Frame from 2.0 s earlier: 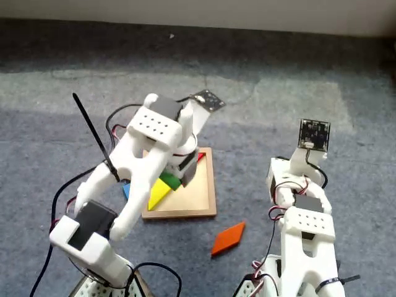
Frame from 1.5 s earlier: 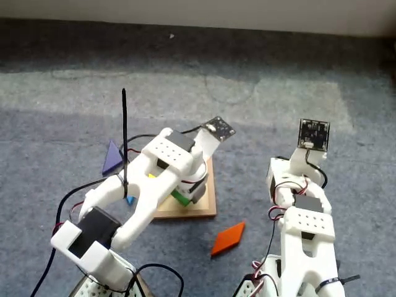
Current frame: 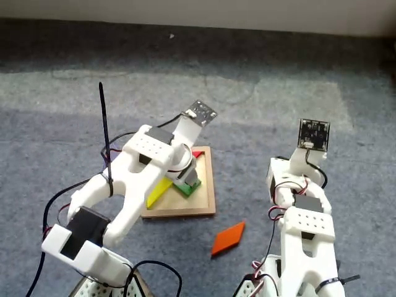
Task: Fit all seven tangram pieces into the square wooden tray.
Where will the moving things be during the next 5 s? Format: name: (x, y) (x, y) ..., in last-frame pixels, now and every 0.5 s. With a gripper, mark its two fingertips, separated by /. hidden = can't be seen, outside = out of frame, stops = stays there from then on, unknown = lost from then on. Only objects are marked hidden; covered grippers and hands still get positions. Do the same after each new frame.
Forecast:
purple triangle: (113, 159) (113, 159) (113, 159) (111, 160) (108, 160) (108, 158) (152, 172) (191, 196) (194, 198) stops
left gripper: (176, 176)/(192, 186) (125, 166)/(150, 172) (96, 159)/(125, 163) (99, 160)/(125, 162) (99, 160)/(124, 163) (103, 155)/(126, 162) (147, 170)/(171, 185) (184, 191)/(206, 211) (186, 191)/(209, 212) (182, 190)/(206, 212) (157, 189)/(182, 208)
right gripper: (278, 196)/(270, 194) (278, 196)/(270, 194) (278, 196)/(270, 194) (278, 196)/(270, 194) (278, 196)/(270, 194) (278, 196)/(270, 194) (286, 196)/(278, 194) (290, 193)/(282, 191) stops

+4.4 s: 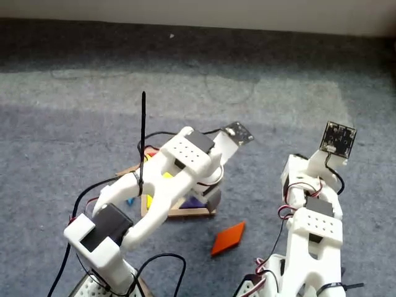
small blue triangle: (132, 190) (132, 190) (132, 190) (132, 190) (129, 189) (128, 189) (129, 190) (136, 189) (168, 189) (192, 168) (199, 169)
left gripper: (187, 191)/(211, 212) (162, 190)/(187, 209) (138, 189)/(162, 205) (113, 187)/(138, 202) (119, 188)/(135, 199) (121, 187)/(136, 197) (123, 187)/(137, 196) (129, 187)/(144, 195) (161, 189)/(175, 194) (186, 166)/(201, 171) (190, 164)/(218, 170)

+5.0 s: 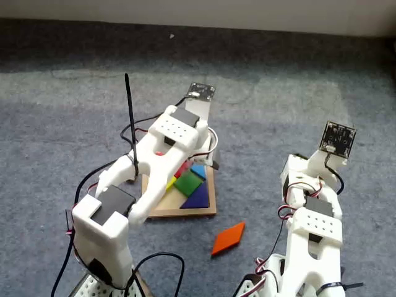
small brown triangle: (130, 172) (130, 172) (130, 172) (130, 173) (130, 173) (128, 173) (129, 174) (147, 181) (167, 189) (169, 190) (174, 192)
left gripper: (190, 164)/(218, 170) (148, 156)/(177, 166) (123, 161)/(151, 177) (116, 170)/(138, 185) (115, 172)/(132, 184) (118, 172)/(131, 183) (123, 174)/(135, 184) (144, 180)/(158, 189) (163, 188)/(178, 192) (164, 189)/(179, 187) (167, 192)/(183, 185)

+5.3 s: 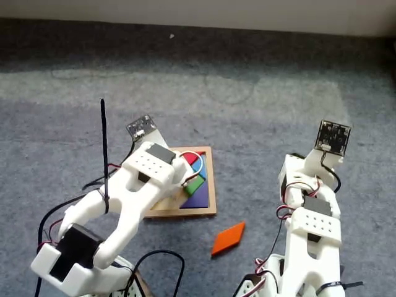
left gripper: (172, 194)/(187, 186) (174, 199)/(211, 169) (174, 202)/(213, 171) (166, 191)/(204, 153) (141, 186)/(181, 148) (141, 188)/(166, 170) (152, 191)/(160, 193) (175, 197)/(183, 199) (181, 195)/(189, 197) (170, 190)/(178, 192) (149, 186)/(158, 187)
right gripper: (288, 192)/(280, 191) (288, 192)/(280, 191) (288, 192)/(280, 191) (288, 192)/(280, 191) (288, 192)/(280, 191) (288, 192)/(280, 191) (288, 192)/(280, 191) (288, 192)/(280, 191) (288, 192)/(280, 191) (288, 192)/(280, 191) (279, 192)/(271, 191)

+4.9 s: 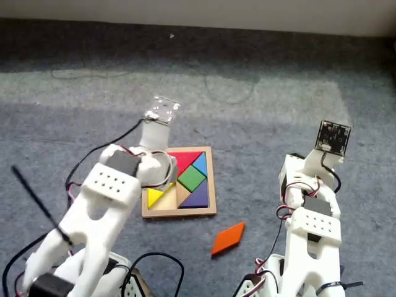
left gripper: (161, 186)/(169, 187) (104, 188)/(113, 187) (85, 195)/(93, 192) stops
right gripper: (288, 192)/(280, 191) (239, 191)/(231, 193) (185, 206)/(178, 210) (181, 205)/(174, 210) (178, 204)/(171, 209) (174, 203)/(168, 208) (181, 202)/(175, 207) (187, 204)/(181, 208) (189, 207)/(183, 211) (176, 212)/(170, 217) (175, 213)/(168, 218)

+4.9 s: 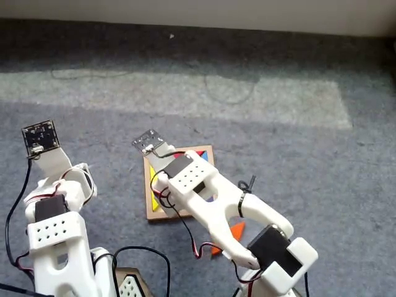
small brown triangle: hidden hidden hidden hidden (166, 205) (165, 212) (165, 214) (165, 214) hidden (165, 215) hidden
large yellow triangle: (160, 183) hidden hidden (160, 183) (160, 183) (158, 188) (157, 190) (157, 190) hidden (157, 190) hidden
right gripper: (176, 212)/(170, 217) (170, 216)/(164, 221) (171, 215)/(165, 220) (173, 212)/(166, 217) (174, 208)/(167, 213) (174, 202)/(168, 207) (177, 205)/(171, 210) (169, 218)/(163, 223) (167, 225)/(161, 230) (176, 214)/(170, 219) (169, 219)/(162, 224)

